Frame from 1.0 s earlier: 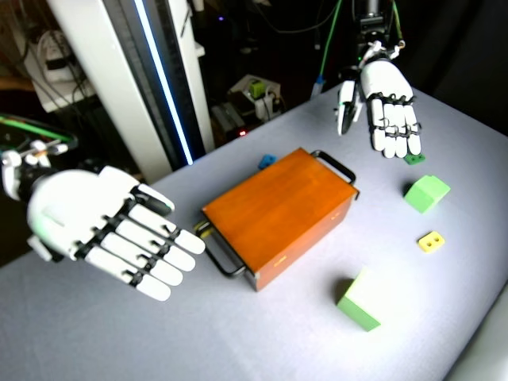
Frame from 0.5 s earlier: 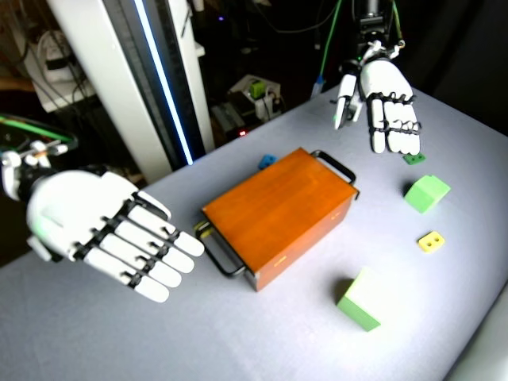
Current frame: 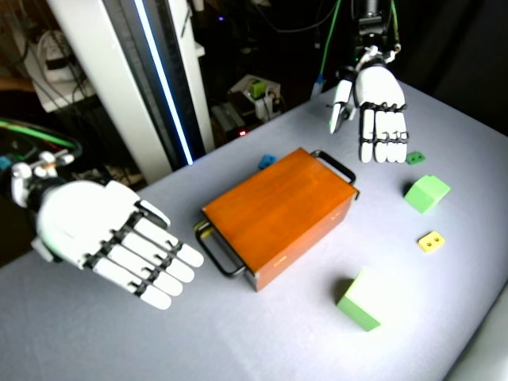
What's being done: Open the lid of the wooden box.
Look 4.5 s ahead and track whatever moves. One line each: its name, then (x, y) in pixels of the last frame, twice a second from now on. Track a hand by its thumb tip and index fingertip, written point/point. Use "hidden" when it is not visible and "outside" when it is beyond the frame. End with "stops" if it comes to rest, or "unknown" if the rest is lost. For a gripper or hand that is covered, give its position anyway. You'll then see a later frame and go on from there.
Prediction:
wooden box lid with black handles: (279, 210) (279, 210) (279, 210) (279, 210) (285, 211) (299, 213) (313, 215) (325, 233) (337, 255) (349, 277)
left white robot hand: (167, 227)/(201, 262) (167, 231)/(200, 268) (170, 234)/(204, 270) (177, 233)/(211, 268) (184, 230)/(219, 263) (190, 224)/(224, 256) (196, 219)/(230, 248) (202, 227)/(239, 258) (207, 239)/(249, 271) (213, 251)/(258, 285)
right white robot hand: (333, 132)/(365, 161) (328, 135)/(358, 166) (319, 136)/(344, 168) (313, 137)/(336, 169) (316, 138)/(339, 167) (329, 135)/(358, 156) (343, 132)/(377, 146) (350, 137)/(389, 149) (356, 145)/(400, 157) (362, 153)/(410, 164)

